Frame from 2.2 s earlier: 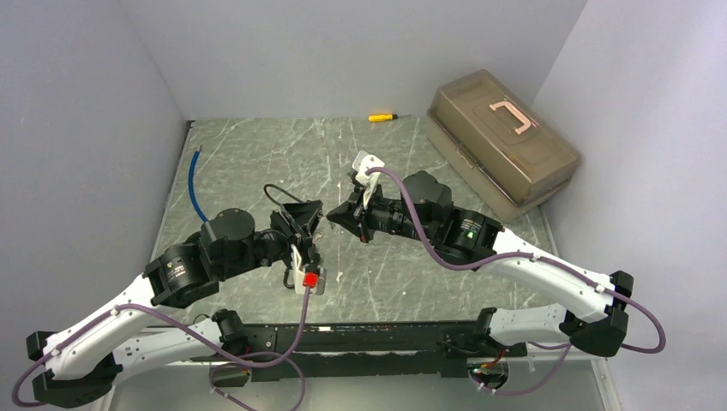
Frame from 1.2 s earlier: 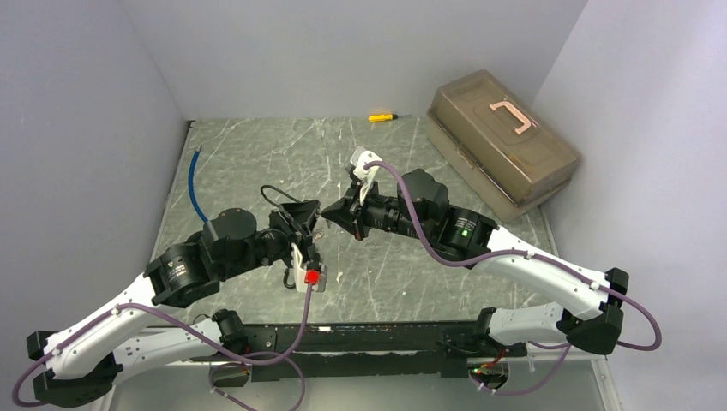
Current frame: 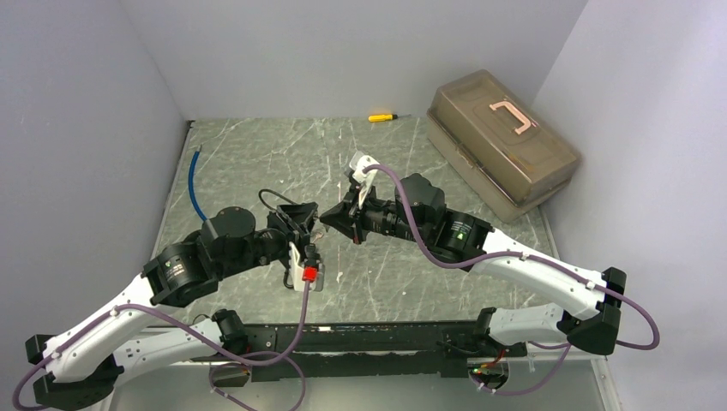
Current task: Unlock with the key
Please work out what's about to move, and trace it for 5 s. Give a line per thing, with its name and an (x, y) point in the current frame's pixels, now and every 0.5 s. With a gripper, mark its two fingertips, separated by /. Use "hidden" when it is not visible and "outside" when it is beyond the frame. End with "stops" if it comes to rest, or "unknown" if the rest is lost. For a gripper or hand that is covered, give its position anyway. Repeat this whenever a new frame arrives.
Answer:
black cable padlock: (290, 204) (292, 210) (294, 212) (303, 273) (306, 291) stops
small silver keys: (321, 221) (321, 226) (325, 234) (356, 248) (364, 251) (357, 253) (352, 254) (351, 253) stops
robot's left gripper: (317, 209)/(316, 220) (319, 218)/(317, 229) (317, 206)/(318, 218) (325, 262)/(324, 273) (337, 237)/(337, 275) (346, 230)/(346, 257) (347, 242)/(347, 258) (347, 250)/(347, 250) (347, 243)/(347, 243) (342, 250)/(342, 250) (342, 251)/(342, 251)
robot's right gripper: (320, 218)/(320, 217) (318, 220)/(319, 219) (327, 231)/(327, 231) (357, 237)/(358, 236) (367, 244)/(368, 244) (356, 249)/(356, 248) (352, 246)/(352, 246) (350, 246)/(350, 245) (353, 251)/(360, 231) (346, 247)/(348, 233) (344, 255)/(344, 249)

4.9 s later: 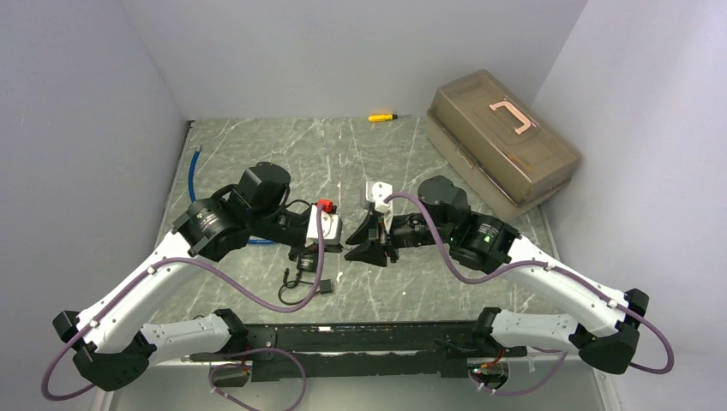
black cable padlock: (306, 291) (306, 291) (306, 291) (306, 291) (306, 291) (306, 291) (304, 287) (294, 261) (269, 200) stops
small silver keys: (345, 252) (345, 254) (349, 259) (364, 263) (371, 256) (375, 248) (378, 242) (376, 232) (358, 216) (332, 219) (319, 220)
robot's left gripper: (342, 250)/(342, 250) (342, 251)/(342, 251) (342, 241)/(341, 251) (320, 247)/(320, 283) (318, 267)/(319, 298) (321, 268)/(322, 297) (324, 280)/(323, 298) (332, 251)/(332, 258) (290, 200)/(289, 210) stops
robot's right gripper: (345, 256)/(346, 243) (344, 252)/(344, 251) (349, 255)/(349, 254) (363, 258)/(363, 258) (371, 249)/(371, 249) (375, 242)/(375, 241) (379, 236)/(379, 235) (379, 230)/(379, 230) (356, 207)/(356, 207) (321, 220)/(322, 220) (317, 213)/(317, 212)

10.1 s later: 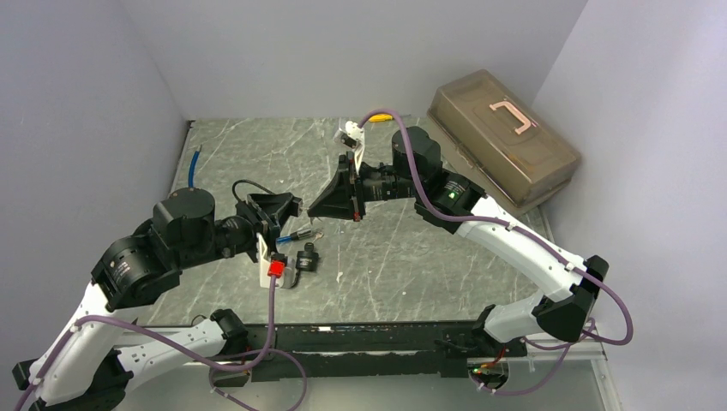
black cable padlock: (269, 199) (269, 199) (269, 199) (268, 199) (268, 200) (268, 202) (268, 203) (268, 207) (270, 209) (282, 207) (278, 206)
robot's left gripper: (293, 200)/(292, 211) (293, 200)/(292, 211) (293, 201)/(292, 211) (292, 200)/(291, 211) (292, 205)/(291, 216) (293, 207)/(291, 217) (294, 209)/(292, 219) (294, 210)/(292, 221) (293, 209)/(292, 220) (306, 204)/(306, 215) (301, 197)/(303, 209)

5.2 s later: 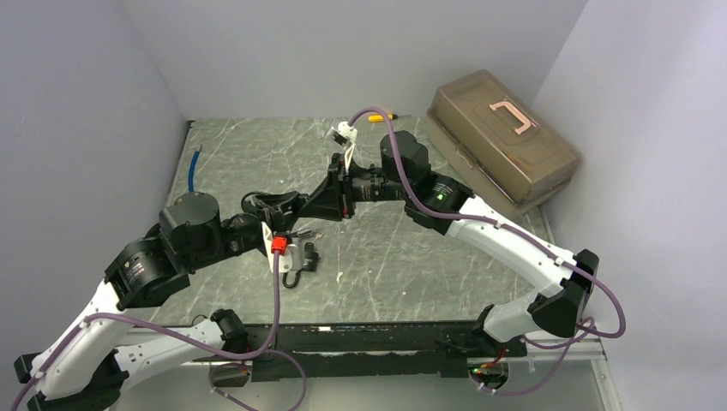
black cable padlock: (276, 205) (290, 212) (296, 234) (294, 242) (290, 243) (290, 239) (290, 232) (287, 229) stops
small silver keys: hidden hidden hidden (318, 246) (313, 246) (317, 244) (322, 237) (323, 230) hidden hidden hidden
robot's left gripper: (301, 200)/(303, 211) (299, 199)/(307, 245) (307, 220)/(315, 261) (313, 246)/(313, 264) (314, 258)/(314, 266) (317, 250)/(317, 258) (320, 247)/(321, 255) (320, 241)/(322, 248) (319, 238)/(321, 245) (321, 246)/(322, 252) (319, 249)/(320, 257)
robot's right gripper: (300, 209)/(302, 205) (311, 216)/(313, 211) (319, 250)/(319, 243) (317, 255)/(317, 248) (310, 260)/(310, 253) (312, 245)/(316, 214) (352, 178)/(352, 178) (327, 197)/(328, 197) (319, 208)/(320, 208) (312, 212)/(312, 212) (353, 181)/(368, 165)

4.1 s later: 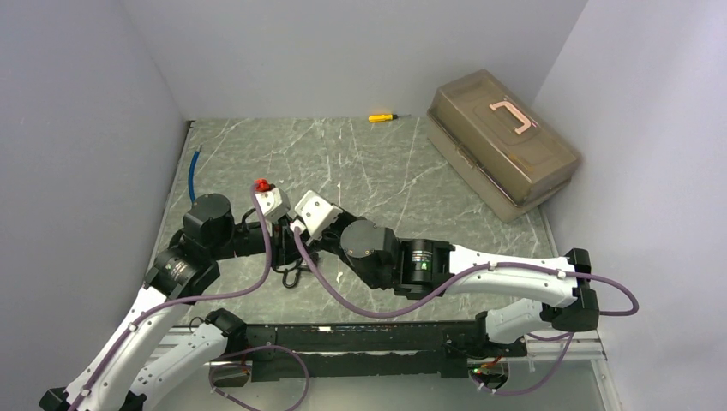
small silver keys: hidden hidden hidden (315, 244) (314, 244) (312, 243) (310, 240) (310, 240) (310, 243) (303, 242) (298, 240)
robot's left gripper: (319, 238)/(321, 245) (321, 247)/(322, 254) (319, 250)/(320, 258) (319, 253)/(319, 261) (319, 252)/(319, 260) (319, 251)/(320, 259) (319, 250)/(319, 258) (319, 250)/(319, 257) (318, 255)/(318, 262) (316, 263)/(316, 270) (305, 245)/(307, 252)
robot's right gripper: (319, 209)/(320, 208) (309, 214)/(310, 213) (360, 178)/(374, 161) (334, 215)/(334, 198) (321, 236)/(318, 221) (311, 240)/(310, 229) (314, 236)/(314, 234) (314, 235)/(314, 234) (312, 241)/(312, 240) (309, 249)/(309, 248) (299, 238)/(299, 238)

